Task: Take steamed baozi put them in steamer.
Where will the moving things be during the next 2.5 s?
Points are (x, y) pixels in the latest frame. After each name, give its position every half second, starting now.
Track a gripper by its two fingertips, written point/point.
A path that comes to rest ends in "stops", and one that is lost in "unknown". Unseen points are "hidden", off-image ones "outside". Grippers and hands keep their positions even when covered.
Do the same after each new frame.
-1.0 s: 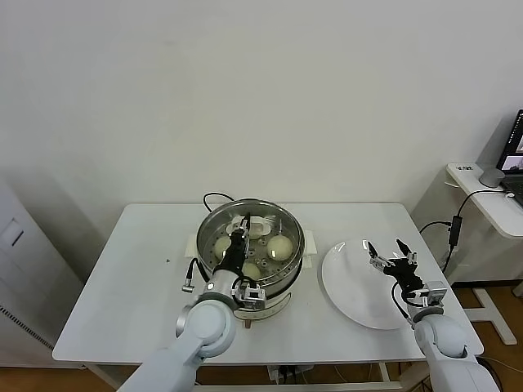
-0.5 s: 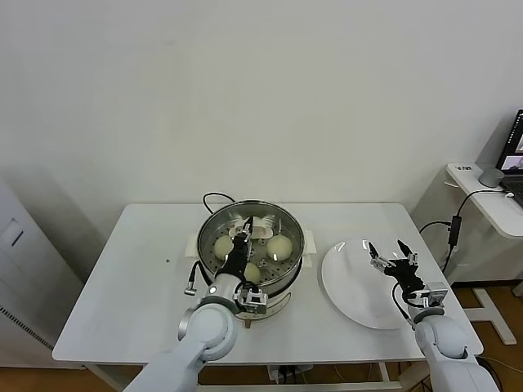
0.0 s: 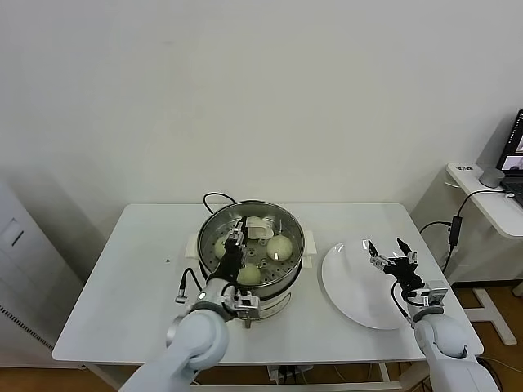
robot's left gripper: (243, 218)/(245, 226) (225, 211)/(247, 236) (138, 224)/(171, 231) (117, 260)/(148, 262) (117, 271)/(148, 271) (119, 272)/(149, 271)
robot's right gripper: (401, 241)/(373, 242) (398, 243)/(371, 244) (401, 244)/(374, 245) (404, 247)/(375, 248) (402, 251)/(374, 252) (405, 256)/(376, 257)

